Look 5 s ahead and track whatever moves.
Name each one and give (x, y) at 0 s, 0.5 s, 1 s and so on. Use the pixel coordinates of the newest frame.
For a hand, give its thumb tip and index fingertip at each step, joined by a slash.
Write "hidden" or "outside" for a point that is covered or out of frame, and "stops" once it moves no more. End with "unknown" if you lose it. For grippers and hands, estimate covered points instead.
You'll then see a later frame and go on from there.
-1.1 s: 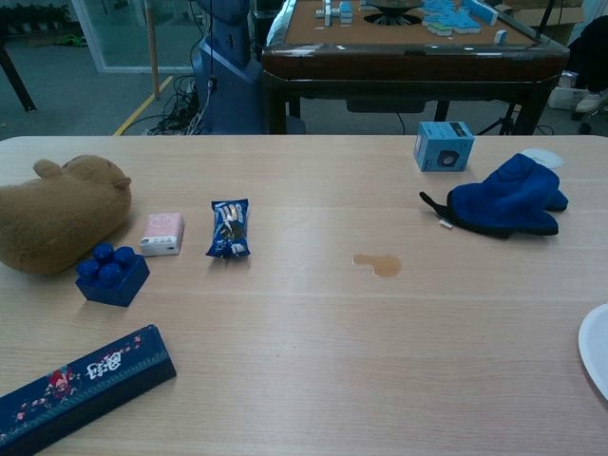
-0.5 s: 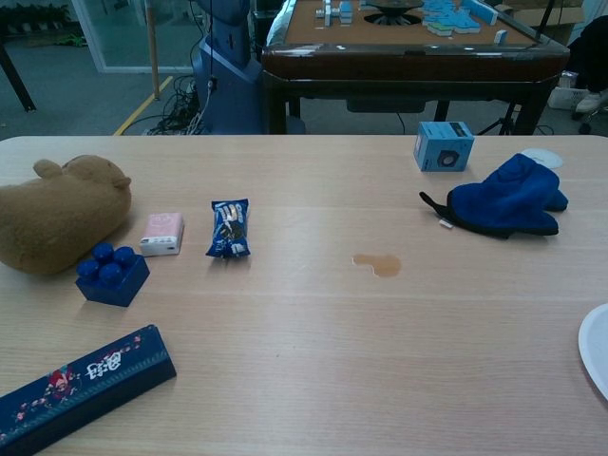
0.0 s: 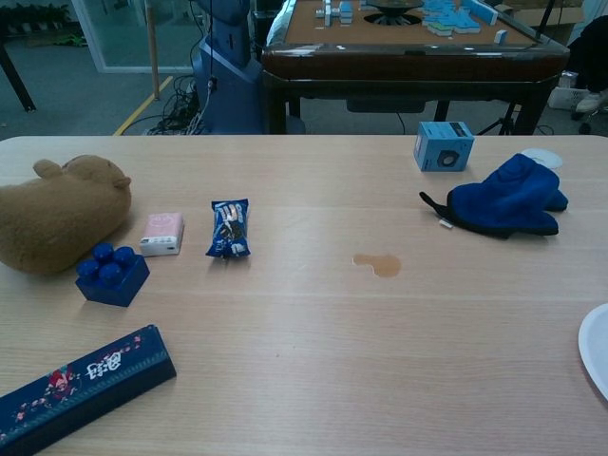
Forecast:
blue and black cleaning cloth: (505, 199) (505, 199) (505, 199) (505, 201) (502, 209) (505, 219) (490, 212) (413, 240) (399, 257) (415, 248) (403, 259)
right robot hand: outside outside (568, 203)/(545, 151) (544, 210)/(527, 166) (526, 219)/(515, 195) (539, 219)/(537, 215) (508, 194)/(504, 196) (429, 215)/(424, 218) (416, 239)/(410, 241) (439, 231)/(434, 233) (418, 257)/(412, 259)

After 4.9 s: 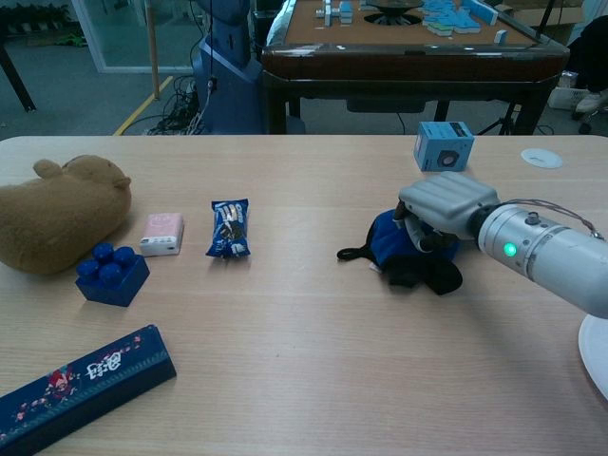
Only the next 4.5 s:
blue and black cleaning cloth: (413, 250) (364, 297) (403, 264) (425, 241) (393, 271) (385, 282) (427, 246) (503, 164) (511, 188) (510, 206)
right robot hand: (427, 247)/(421, 249) (385, 298)/(379, 301) (431, 249)/(425, 251) (448, 222)/(442, 224) (398, 266)/(392, 269) (404, 273)/(398, 276) (455, 225)/(449, 227) (519, 133)/(513, 137) (529, 147)/(513, 139) (527, 159)/(508, 94)

